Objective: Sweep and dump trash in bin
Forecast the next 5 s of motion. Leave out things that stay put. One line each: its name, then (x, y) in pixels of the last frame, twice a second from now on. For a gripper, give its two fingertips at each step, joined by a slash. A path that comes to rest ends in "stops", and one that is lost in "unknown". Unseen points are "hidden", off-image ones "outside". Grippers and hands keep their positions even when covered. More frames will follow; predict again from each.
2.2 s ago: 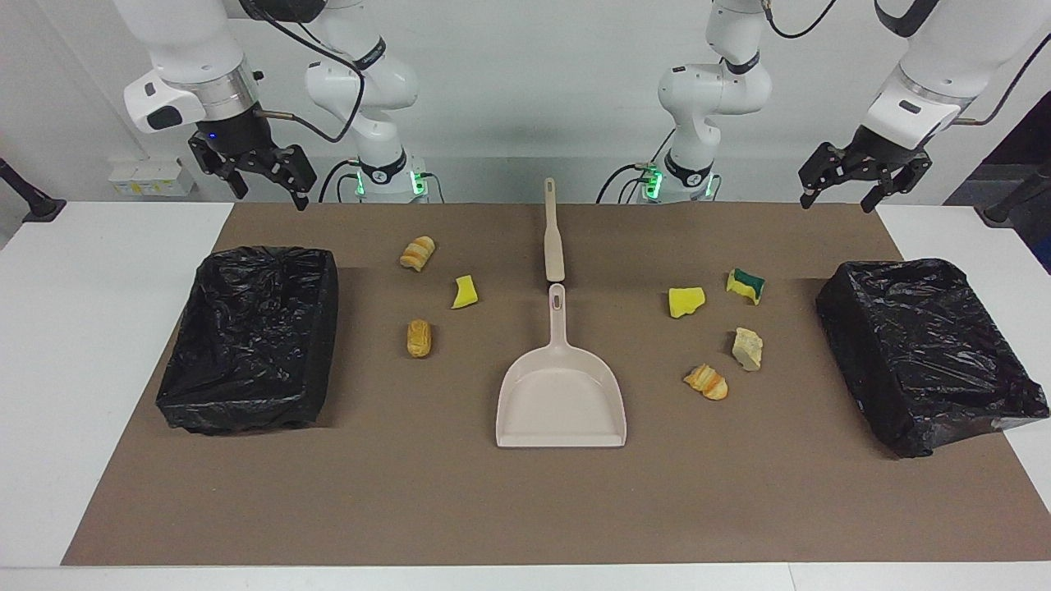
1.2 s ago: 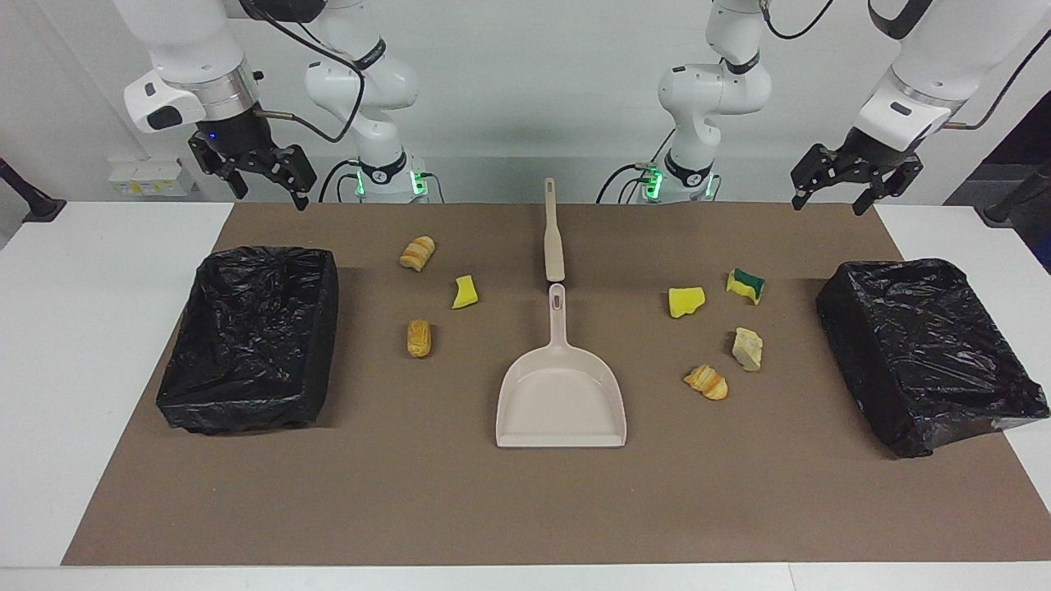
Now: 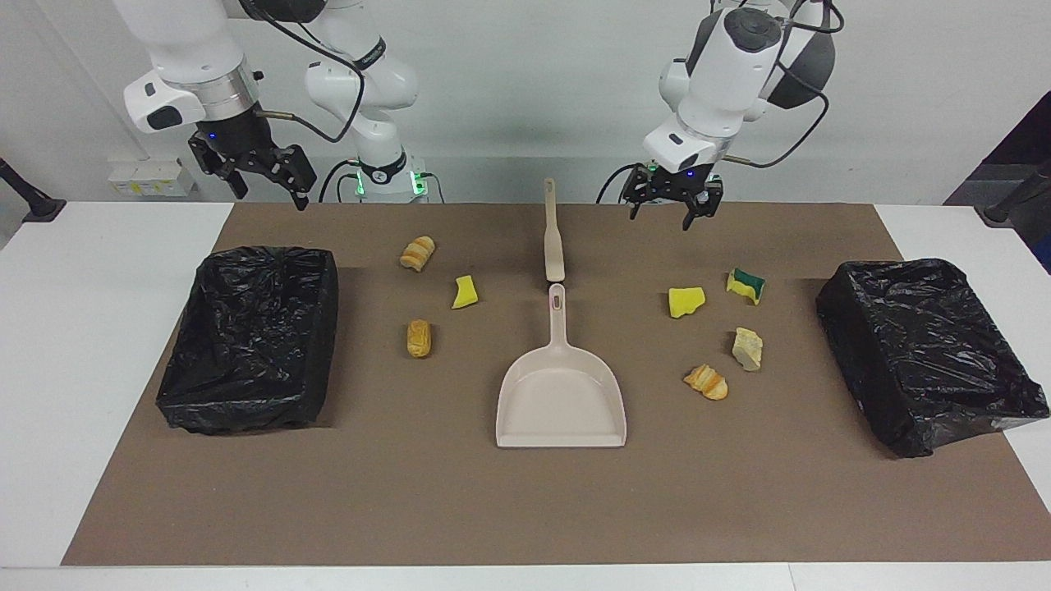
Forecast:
beige hand brush: (553, 240) (553, 240) (553, 240) (551, 241) (542, 247) (569, 253) (618, 257) (702, 292) (747, 268) (745, 256) (731, 276)
green and yellow sponge piece: (746, 286) (746, 286) (746, 286) (746, 286) (746, 286) (746, 286) (746, 286) (746, 286) (746, 286) (748, 282) (731, 304)
robot's left gripper: (637, 217)/(686, 227) (575, 218)/(618, 229) (536, 208)/(574, 217) (529, 204)/(561, 211) (542, 215)/(553, 217) (562, 216)/(573, 217) (603, 216)/(615, 216) (678, 249)/(690, 247) (713, 239)/(723, 232) (709, 235)/(716, 227) (697, 251)/(706, 245)
robot's right gripper: (245, 195)/(301, 206) (245, 195)/(301, 206) (245, 195)/(301, 206) (245, 195)/(301, 206) (245, 195)/(301, 206) (245, 195)/(301, 206) (245, 195)/(301, 206) (245, 195)/(301, 206) (245, 195)/(301, 206) (242, 194)/(298, 206) (265, 206)/(323, 215)

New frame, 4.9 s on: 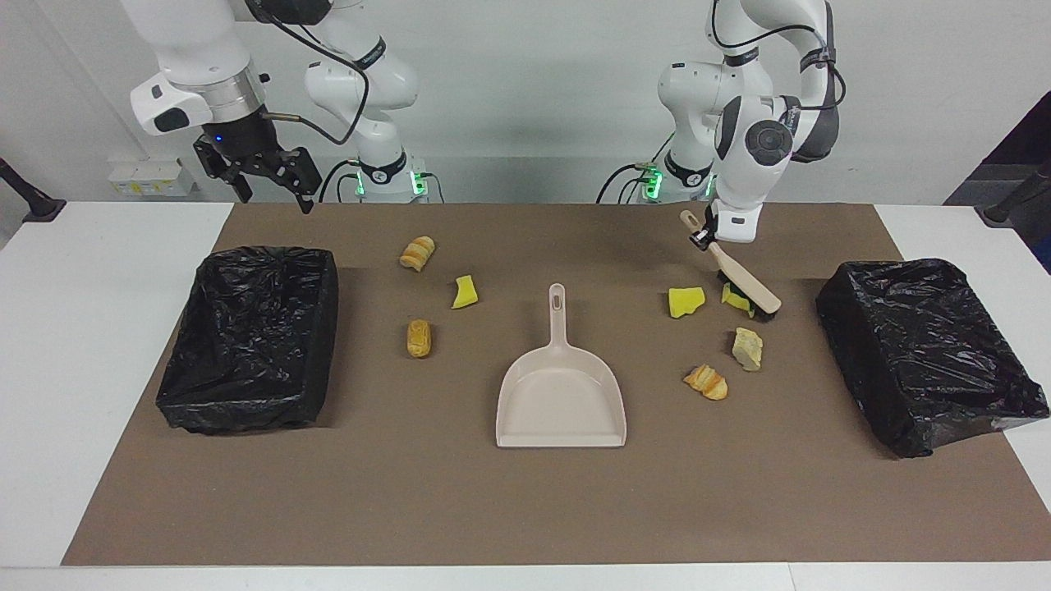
beige hand brush: (737, 273) (701, 293) (722, 304) (747, 320) (725, 324) (734, 316) (770, 331) (772, 348) (745, 352) (701, 348) (666, 336)
beige dustpan: (560, 389) (560, 389) (560, 389) (560, 389) (560, 389) (552, 393) (565, 384) (563, 360) (551, 343) (536, 335) (532, 338)
yellow sponge piece: (685, 300) (661, 308) stops
green and yellow sponge piece: (739, 299) (693, 329) (706, 338) (727, 353) (706, 360) (708, 365) (711, 366) (710, 366) (697, 366) (666, 366) (628, 363)
pale bread chunk: (747, 348) (741, 361) (737, 362) (738, 364) (739, 363) (740, 363) (741, 363) (736, 357) (718, 354) (679, 348) (649, 333)
striped croissant piece: (706, 382) (706, 382) (706, 382) (705, 383) (700, 384) (696, 387) (695, 387) (695, 387) (686, 389) (667, 394) (639, 390)
robot's left gripper: (702, 249)/(711, 243) (672, 264)/(682, 260) (695, 266)/(706, 263) (735, 286)/(747, 285) (713, 285)/(725, 285) (719, 269)/(732, 269) (764, 282)/(778, 283) (758, 311)/(770, 311) (741, 315)/(753, 316) (698, 309)/(710, 312) (668, 297)/(680, 299)
robot's right gripper: (251, 199)/(308, 209) (365, 250)/(422, 254) (491, 294)/(541, 297) (534, 319)/(580, 322) (539, 322)/(575, 324) (544, 330)/(559, 331) (540, 322)/(557, 320) (502, 312)/(514, 302) (484, 321)/(489, 308) (473, 331)/(474, 317) (472, 339)/(471, 325)

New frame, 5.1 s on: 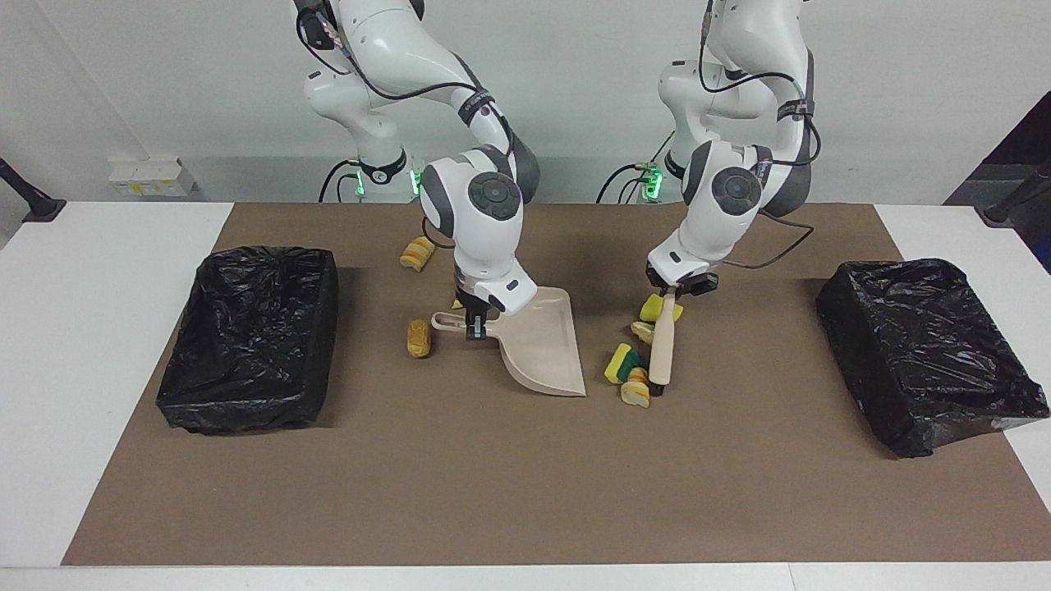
beige hand brush: (662, 335) (591, 313) (574, 303) (623, 296) (675, 281) (664, 289) (624, 300) (600, 306) (607, 312) (620, 318) (616, 313)
beige dustpan: (532, 338) (532, 338) (530, 340) (531, 340) (536, 341) (537, 340) (536, 338) (534, 337) (531, 338) (514, 335) (448, 325)
yellow sponge piece: (660, 309) (660, 309) (660, 309) (660, 309) (660, 309) (647, 311) (595, 317) (556, 323) (555, 326) (535, 327) (469, 315)
green and yellow sponge piece: (624, 363) (548, 339) (526, 333) (528, 334) (532, 335) (534, 333) (531, 336) (528, 341) (526, 343) (506, 340) (440, 333)
pale bread chunk: (645, 332) (581, 313) (570, 304) (596, 309) (598, 310) (596, 310) (573, 308) (547, 305) (544, 305) (529, 299) (467, 289)
striped croissant piece: (636, 389) (576, 376) (571, 379) (572, 380) (577, 381) (579, 379) (577, 377) (576, 376) (575, 377) (564, 375) (500, 364)
robot's left gripper: (662, 295)/(674, 297) (599, 274)/(611, 278) (582, 263)/(594, 267) (599, 258)/(611, 255) (642, 256)/(650, 249) (635, 265)/(643, 259) (599, 271)/(609, 268) (560, 273)/(571, 272) (578, 278)/(589, 276) (595, 279)/(607, 278) (600, 277)/(611, 275)
robot's right gripper: (472, 339)/(471, 325) (472, 339)/(471, 325) (470, 340)/(470, 326) (469, 340)/(469, 326) (475, 341)/(475, 327) (476, 340)/(476, 326) (476, 339)/(476, 325) (476, 339)/(475, 325) (471, 339)/(471, 325) (448, 340)/(449, 325) (375, 334)/(377, 319)

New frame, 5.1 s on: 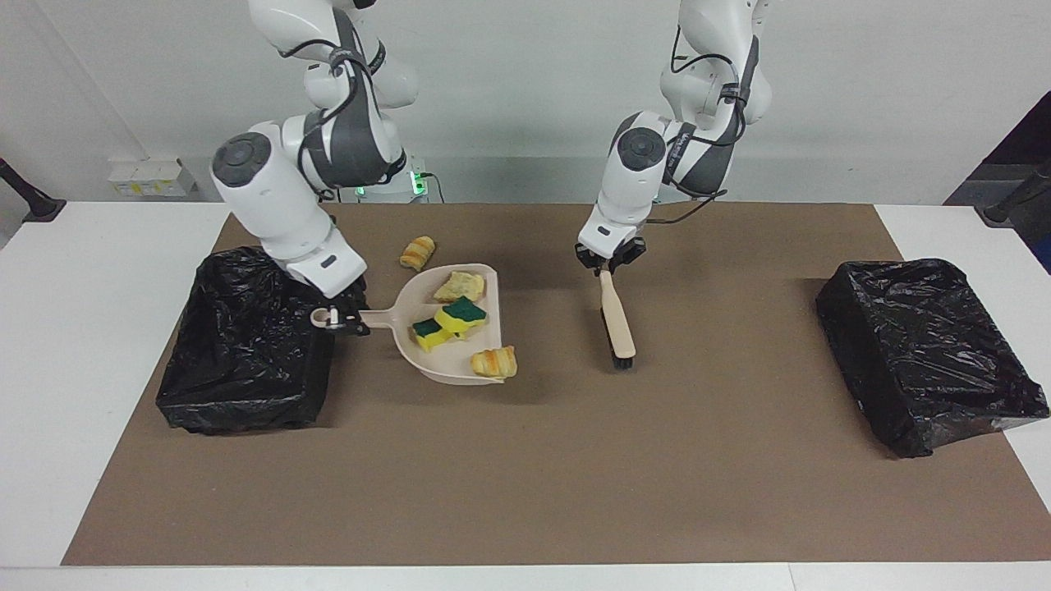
beige hand brush: (616, 312) (582, 271) (575, 246) stops
beige dustpan: (440, 323) (321, 306) (224, 296) (193, 302) (209, 302) (199, 293) (207, 288) (219, 284) (293, 314) (373, 352) (502, 403)
yellow sponge piece: (461, 314) (340, 296) (241, 288) (213, 302) (250, 308) (287, 330) (287, 335) (287, 340) hidden (287, 340) (287, 340)
green and yellow sponge piece: (432, 332) (311, 314) (210, 301) (177, 304) (215, 307) (251, 310) (268, 311) (287, 312) hidden (300, 307) (300, 307)
pale bread chunk: (460, 287) (347, 270) (255, 264) (234, 278) (270, 291) (300, 314) (302, 315) (304, 317) hidden hidden (302, 320)
striped croissant piece: (493, 363) (369, 343) (267, 340) (284, 374) stops
robot's left gripper: (596, 274)/(607, 273) (563, 236)/(574, 235) (556, 214)/(567, 213) (556, 219)/(577, 217) (586, 247)/(623, 237) (658, 303)/(701, 298) (730, 304)/(779, 308) (775, 269)/(828, 272) (780, 242)/(832, 244) stops
robot's right gripper: (362, 332)/(364, 317) (238, 312)/(244, 297) (133, 287)/(141, 273) (100, 273)/(113, 259) (133, 260)/(145, 247) (127, 242)/(140, 230) (101, 223)/(114, 211) (136, 228)/(151, 216) (221, 243)/(240, 235) (336, 266)/(357, 264) (479, 328)/(499, 327)

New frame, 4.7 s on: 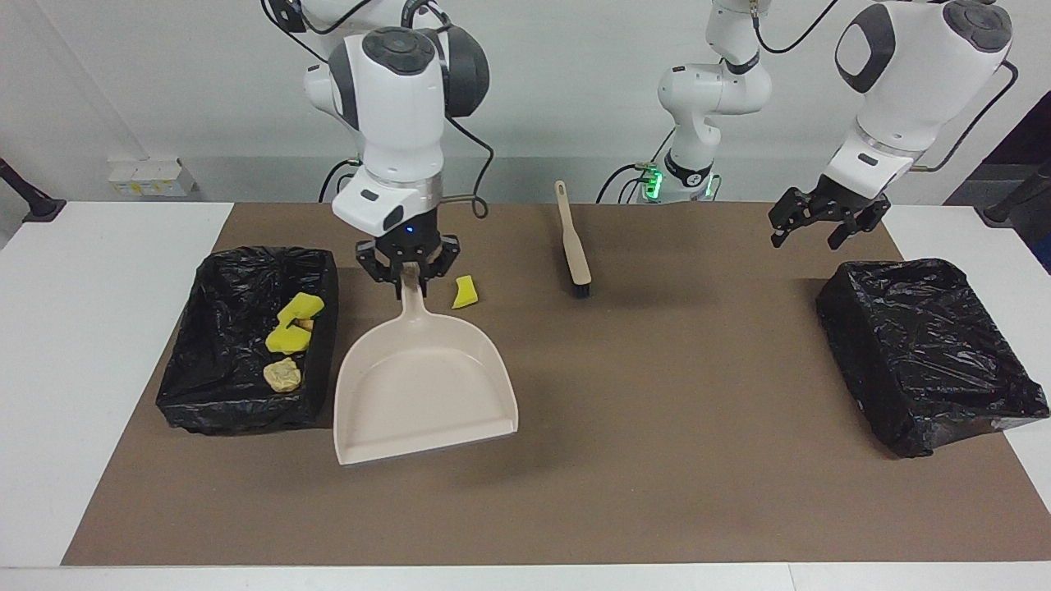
beige dustpan: (422, 381) (541, 412) (591, 407) stops
robot's left gripper: (779, 243)/(832, 244) (783, 239)/(836, 240) (784, 239)/(837, 240) (784, 239)/(837, 240) (784, 239)/(837, 240) (784, 239)/(837, 240) (784, 239)/(837, 240) (783, 239)/(836, 240) (796, 225)/(852, 225) stops
robot's right gripper: (390, 291)/(411, 289) (522, 332)/(541, 331) (569, 336)/(586, 335) (580, 339)/(596, 338) (563, 342)/(598, 342) (488, 340)/(541, 348) (379, 280)/(436, 292) (337, 209)/(397, 221) (313, 183)/(372, 190) (313, 185)/(373, 192) (343, 179)/(402, 183)

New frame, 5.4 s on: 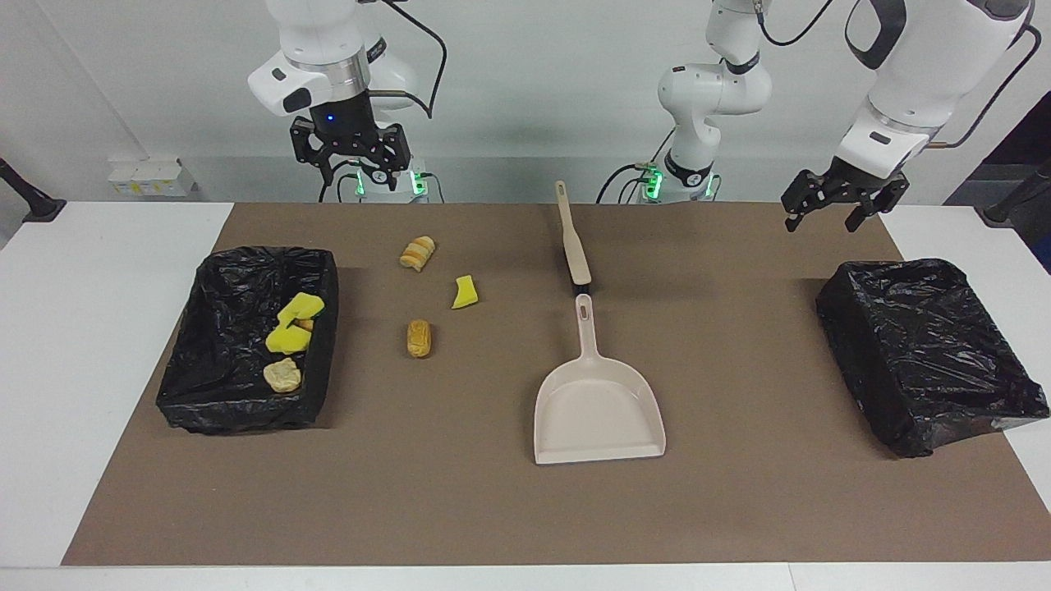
beige dustpan: (596, 404) (596, 404) (596, 404) (596, 404) (608, 412) (655, 419) (697, 412) (712, 395) (711, 366) (681, 354) (678, 353)
robot's left gripper: (794, 227)/(849, 227) (736, 249)/(788, 252) (608, 311)/(655, 312) (566, 333)/(607, 328) (583, 342)/(597, 340) (639, 346)/(654, 345) (705, 336)/(722, 339) (755, 329)/(770, 338) (774, 322)/(784, 336) (746, 321)/(754, 335) (743, 321)/(751, 334)
robot's right gripper: (332, 182)/(390, 187) (314, 191)/(374, 196) (298, 201)/(360, 206) (285, 209)/(348, 211) (284, 209)/(347, 210) (286, 207)/(349, 209) (319, 195)/(381, 193) (431, 179)/(484, 175) (523, 198)/(567, 196) (545, 202)/(583, 200) (546, 207)/(578, 205)

